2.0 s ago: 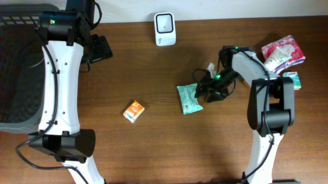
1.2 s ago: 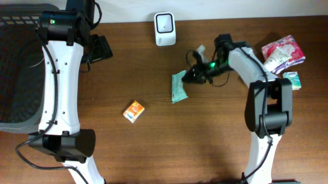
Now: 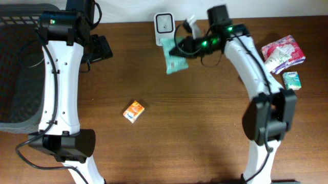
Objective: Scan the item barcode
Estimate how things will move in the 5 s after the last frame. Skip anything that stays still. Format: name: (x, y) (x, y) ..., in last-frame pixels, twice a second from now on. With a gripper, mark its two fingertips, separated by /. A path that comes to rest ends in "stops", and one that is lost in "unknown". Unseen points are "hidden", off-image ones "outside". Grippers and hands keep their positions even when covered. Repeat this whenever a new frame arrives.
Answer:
teal wipes pouch: (174, 55) (176, 41) (200, 70) (213, 94) (210, 103) (193, 89) (180, 46) (171, 15) (182, 8) (218, 33) (267, 77)
robot's right gripper: (172, 53)/(172, 53) (174, 39)/(174, 39) (177, 49)/(177, 49) (218, 90)/(219, 90) (199, 99)/(207, 98) (194, 94)/(207, 94) (178, 25)/(178, 25) (171, 16)/(172, 16) (170, 18)/(171, 17) (296, 67)/(297, 67) (257, 64)/(276, 73)

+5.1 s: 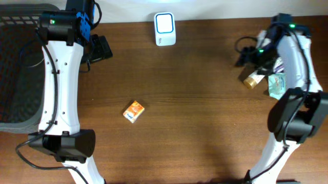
orange tissue pack: (134, 111) (134, 111) (134, 112) (141, 112) (178, 106) (196, 101) (186, 96) (194, 84) (196, 77) (188, 78) (200, 76)
robot's right gripper: (237, 66)/(255, 72) (130, 100)/(147, 105) (133, 111)/(143, 116) (138, 115)/(138, 115) (202, 104)/(211, 105) (202, 101)/(214, 102) (196, 104)/(196, 104) (203, 77)/(203, 77) (203, 74)/(203, 74) (189, 80)/(189, 80) (188, 78)/(188, 78)

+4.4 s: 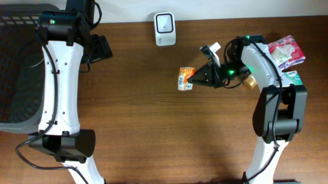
orange tissue pack: (187, 79) (198, 76) (208, 75) (195, 88) (199, 85) (193, 86) (188, 84) (209, 91) (199, 95) (196, 87) (202, 67)
robot's right gripper: (189, 80)/(189, 80) (189, 80)/(189, 80) (216, 78)/(216, 78) (185, 96)/(191, 93) (210, 73)/(220, 73) (191, 89)/(191, 89) (183, 81)/(183, 81) (212, 87)/(212, 87) (172, 103)/(185, 100) (189, 98)/(193, 96) (163, 14)/(163, 14)

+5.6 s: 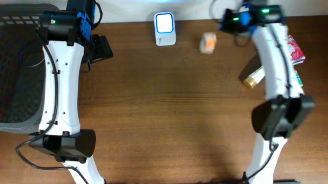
orange tissue pack: (208, 43) (224, 56) (239, 69) (248, 76) (246, 75) (245, 74) stops
robot's right gripper: (219, 27)/(219, 27) (205, 29)/(220, 31) (213, 50)/(213, 50) (259, 64)/(272, 67) (226, 138)/(254, 143) (221, 128)/(247, 128) (227, 116)/(254, 110) (222, 114)/(248, 108) (228, 112)/(255, 109) stops

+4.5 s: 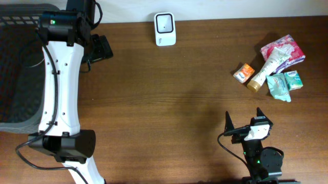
robot's left gripper: (74, 65)/(103, 55) (74, 65)/(103, 55) (94, 118)/(122, 110) (103, 113)/(130, 113) (101, 111)/(128, 115) (84, 117)/(111, 115) stops

